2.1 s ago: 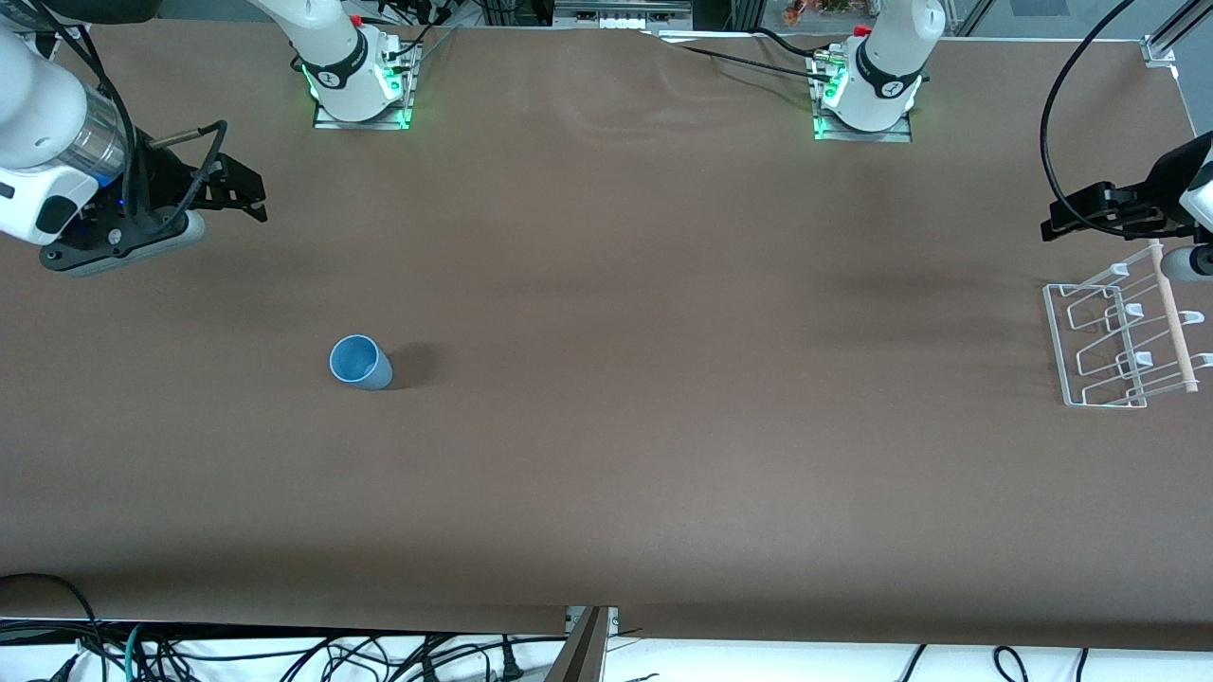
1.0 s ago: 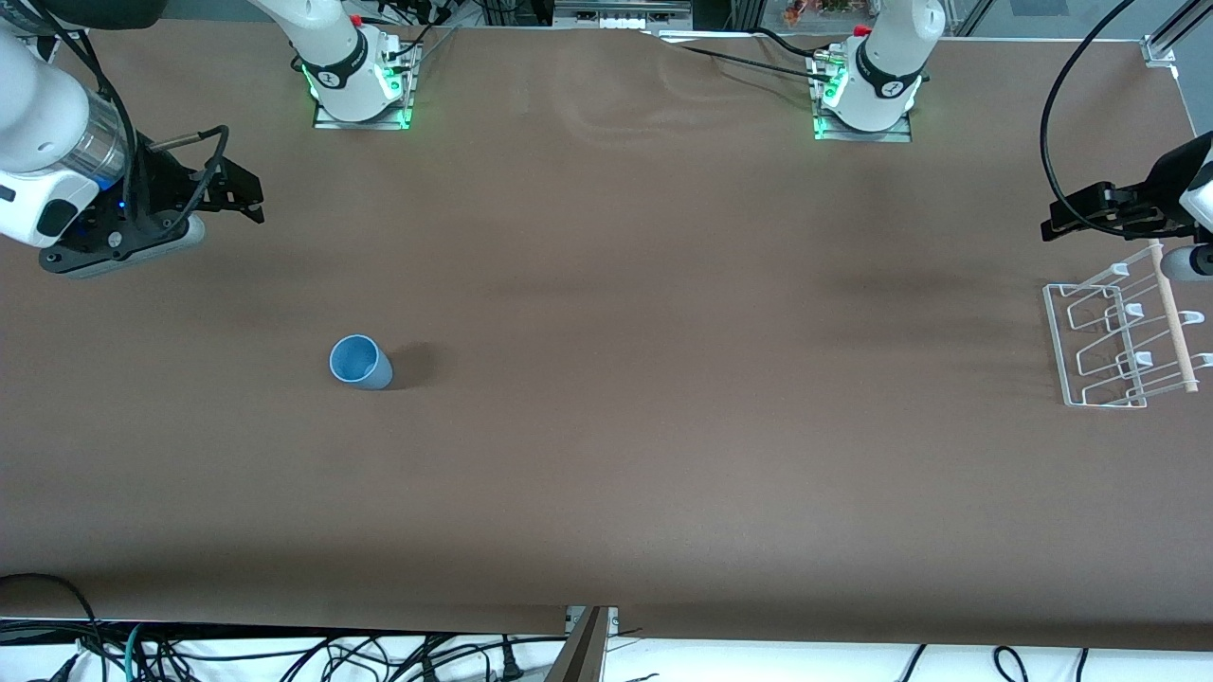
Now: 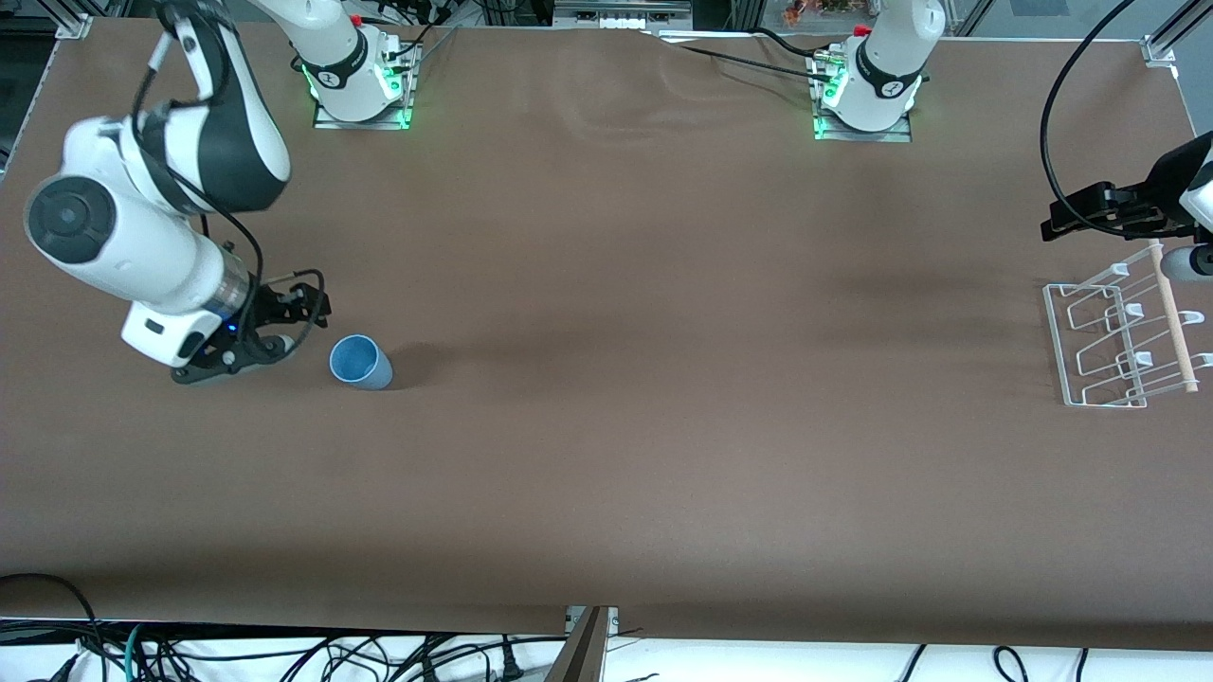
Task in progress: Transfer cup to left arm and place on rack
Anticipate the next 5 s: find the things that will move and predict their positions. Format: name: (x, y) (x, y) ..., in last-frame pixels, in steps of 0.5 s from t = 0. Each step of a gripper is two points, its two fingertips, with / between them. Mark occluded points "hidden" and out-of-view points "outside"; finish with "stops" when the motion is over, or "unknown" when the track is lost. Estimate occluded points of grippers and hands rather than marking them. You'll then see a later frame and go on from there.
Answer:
blue plastic cup: (360, 362) (360, 362) (360, 362) (360, 361) (362, 354) (398, 327) (500, 285) (606, 300) (676, 328) stops
robot's left gripper: (1045, 232)/(1121, 231) (1044, 232)/(1120, 231) (1039, 235)/(1114, 234) (1015, 229)/(1087, 231) (980, 232)/(1044, 253) (936, 238)/(980, 283) (874, 255)/(895, 319) (801, 252)/(812, 319) (748, 247)/(756, 316) (741, 295)/(757, 364) (705, 309)/(719, 376)
robot's right gripper: (258, 340)/(320, 323) (283, 368)/(339, 353) (288, 371)/(341, 358) (305, 368)/(342, 360) (332, 362)/(336, 361) (364, 328)/(367, 327) (471, 265)/(475, 266) (607, 270)/(609, 274) (672, 297)/(672, 301) stops

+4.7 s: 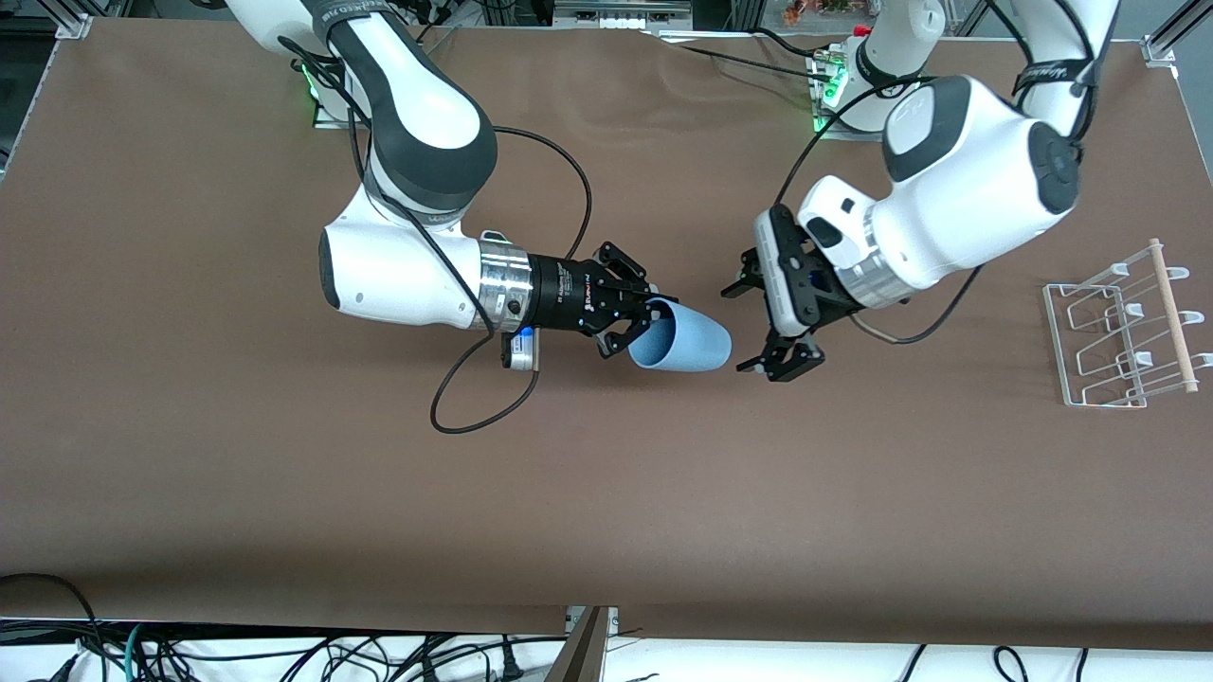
blue plastic cup: (679, 337) (677, 336) (676, 335) (674, 335) (669, 332) (670, 330) (732, 344) (919, 363) (1083, 350) (1147, 337) hidden
robot's left gripper: (726, 300)/(741, 367) (697, 310)/(710, 375) (684, 311)/(696, 369) (680, 319)/(691, 366) (670, 312)/(682, 359) (669, 310)/(681, 357) (728, 321)/(740, 368) (942, 340)/(958, 384) (1125, 316)/(1146, 359) outside outside
robot's right gripper: (675, 305)/(675, 310) (674, 305)/(675, 310) (673, 301)/(674, 306) (671, 301)/(671, 306) (667, 292)/(671, 323) (656, 286)/(661, 340) (591, 287)/(599, 360) (544, 279)/(560, 348) (470, 259)/(512, 303) (344, 276)/(401, 286) (244, 253)/(315, 251)

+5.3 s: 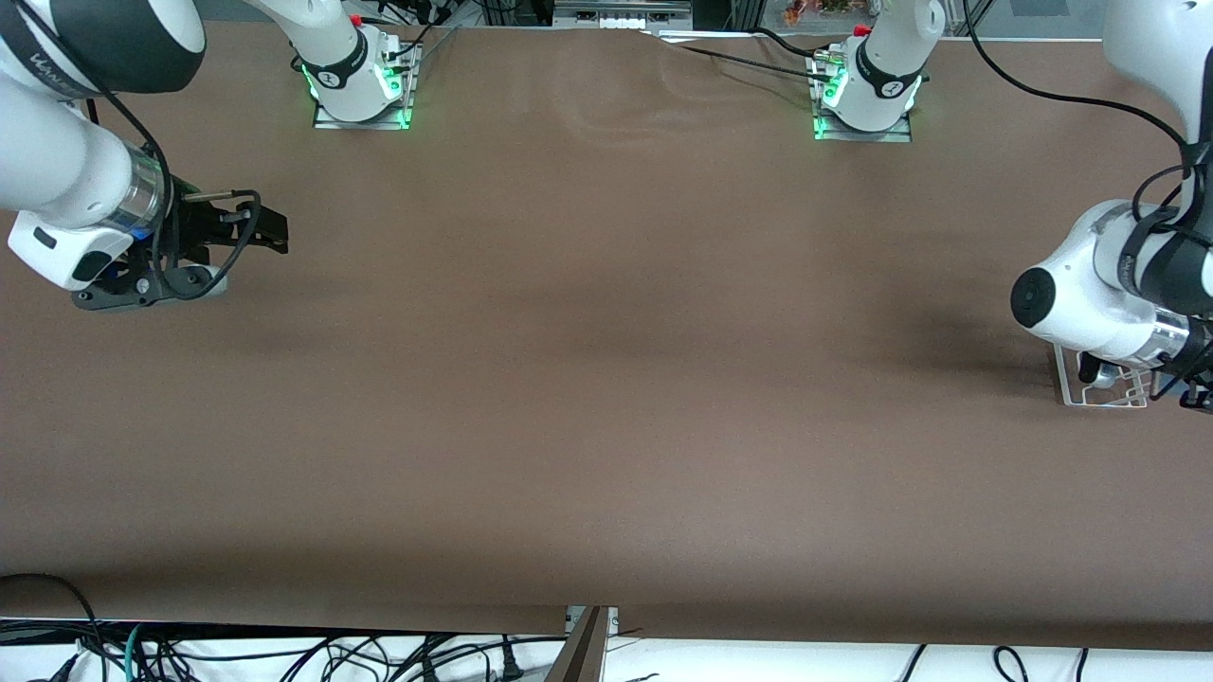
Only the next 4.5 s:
blue plastic cup: hidden (1186, 362) (1173, 360) (1170, 358) (1115, 364) stops
robot's left gripper: outside outside outside outside/(1209, 385) outside outside (1141, 265)/outside (1057, 250)/(1142, 259) (1043, 238)/(1121, 245) (1033, 237)/(1109, 240)
robot's right gripper: (210, 256)/(281, 246) (200, 263)/(273, 250) (155, 264)/(231, 253) (150, 261)/(224, 250) (140, 265)/(215, 255) stops

